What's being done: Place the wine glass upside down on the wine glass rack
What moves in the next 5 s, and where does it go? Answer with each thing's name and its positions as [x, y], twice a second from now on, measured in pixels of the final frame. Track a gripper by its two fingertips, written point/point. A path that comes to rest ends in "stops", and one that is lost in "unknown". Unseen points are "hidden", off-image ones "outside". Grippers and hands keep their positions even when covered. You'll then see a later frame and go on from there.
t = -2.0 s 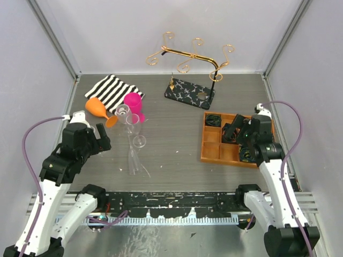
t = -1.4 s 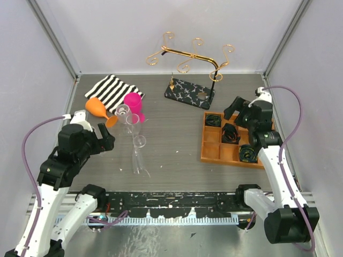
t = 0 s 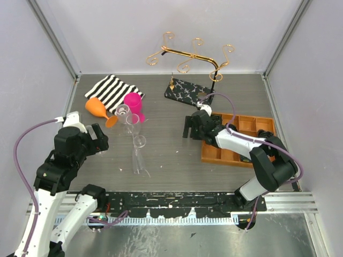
gold wine glass rack with black marbled base: [190, 78] [190, 78] [190, 78] [190, 78] [190, 78] [190, 78] [190, 79] [190, 80] [187, 82] [184, 85] [181, 90]
orange compartment tray: [240, 141] [250, 140] stops
robot's right gripper: [185, 133]/[200, 134] [199, 124]/[215, 128] [199, 101]/[215, 101] [205, 92]/[220, 92] [206, 82]/[218, 82] [210, 80]/[216, 80] [211, 81]/[213, 80] [209, 84]/[211, 83] [202, 90]/[204, 89] [198, 97]/[199, 95] [188, 107]/[189, 105]

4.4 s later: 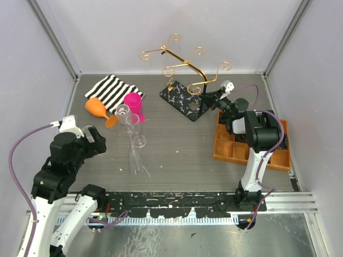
gold wine glass rack with black marbled base: [185, 85] [182, 89] [179, 93] [180, 97] stops
robot's right gripper: [199, 96]/[200, 94] [189, 105]/[191, 103] [183, 111]/[184, 109] [185, 118]/[189, 114] [191, 123]/[201, 116] [204, 122]/[218, 121] [199, 140]/[213, 141] [173, 161]/[187, 155] [146, 157]/[158, 153] [131, 149]/[140, 149] [131, 147]/[138, 147]

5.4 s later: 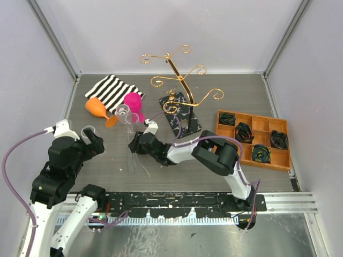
clear wine glass: [132, 155] [131, 155] [133, 155] [141, 160] [147, 165] [163, 168] [183, 164] [191, 158] [186, 156] [175, 158] [177, 156]
robot's left gripper: [82, 146]/[101, 138] [82, 146]/[101, 138] [82, 145]/[102, 138] [83, 145]/[102, 138] [82, 145]/[101, 139] [89, 142]/[108, 140] [93, 140]/[112, 139] [109, 131]/[125, 130] [144, 133]/[161, 137] [151, 129]/[168, 133] [149, 128]/[166, 133]
robot's right gripper: [129, 146]/[136, 146] [128, 146]/[133, 146] [129, 147]/[130, 147] [136, 152]/[137, 152] [142, 158]/[143, 158] [153, 156]/[155, 155] [178, 156]/[179, 154] [185, 149]/[186, 147] [179, 147]/[180, 145] [171, 152]/[171, 150] [170, 151]/[171, 149]

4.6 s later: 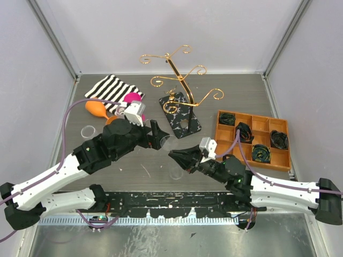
clear wine glass: [174, 158] [178, 156] [203, 136] [184, 110] [195, 69] [220, 45] [220, 47] [214, 52] [207, 57] [200, 61] [191, 66]
robot's left gripper: [152, 129]/[169, 134] [142, 127]/[160, 131] [109, 131]/[128, 133] [103, 135]/[124, 138] [98, 139]/[118, 142] [100, 139]/[121, 143] [98, 138]/[119, 143] stops
robot's right gripper: [169, 153]/[170, 151] [174, 150]/[175, 148] [198, 135]/[200, 133] [184, 101]/[186, 99] [190, 56]/[191, 54] [221, 33]/[223, 32] [218, 40]/[219, 39] [209, 49]/[210, 48] [204, 54]/[205, 53] [197, 56]/[198, 55] [189, 62]/[189, 61]

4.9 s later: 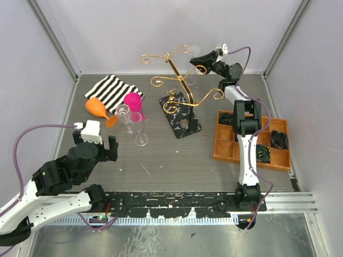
clear wine glass: [191, 66] [186, 65] [182, 63] [181, 61] [183, 61] [184, 61] [186, 62] [188, 64] stops
robot's right gripper: [190, 61]/[190, 60] [183, 61]/[184, 60] [179, 60]/[179, 58] [179, 57]/[179, 56] [179, 54]/[180, 53] [183, 56]/[184, 55] [186, 57]/[187, 56] [188, 58]/[189, 58] [186, 60]/[187, 59] [184, 63]/[186, 60] [188, 64]/[195, 58]

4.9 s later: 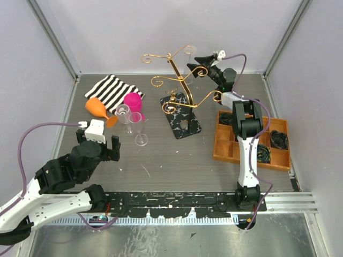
robot's left gripper: [98, 138]/[120, 142] [98, 138]/[119, 142] [98, 138]/[120, 142] [99, 140]/[121, 143] [106, 149]/[127, 150] [107, 143]/[128, 144] [101, 138]/[122, 141] [92, 140]/[114, 141] [94, 139]/[116, 141] [87, 141]/[109, 142] [87, 143]/[109, 143]
robot's right gripper: [186, 65]/[193, 58] [197, 64]/[205, 58] [230, 56]/[243, 57] [244, 69]/[261, 78] [237, 98]/[254, 107] [225, 123]/[242, 128] [203, 135]/[218, 135] [172, 160]/[186, 152] [151, 158]/[164, 148] [139, 152]/[150, 140] [132, 141]/[144, 131]

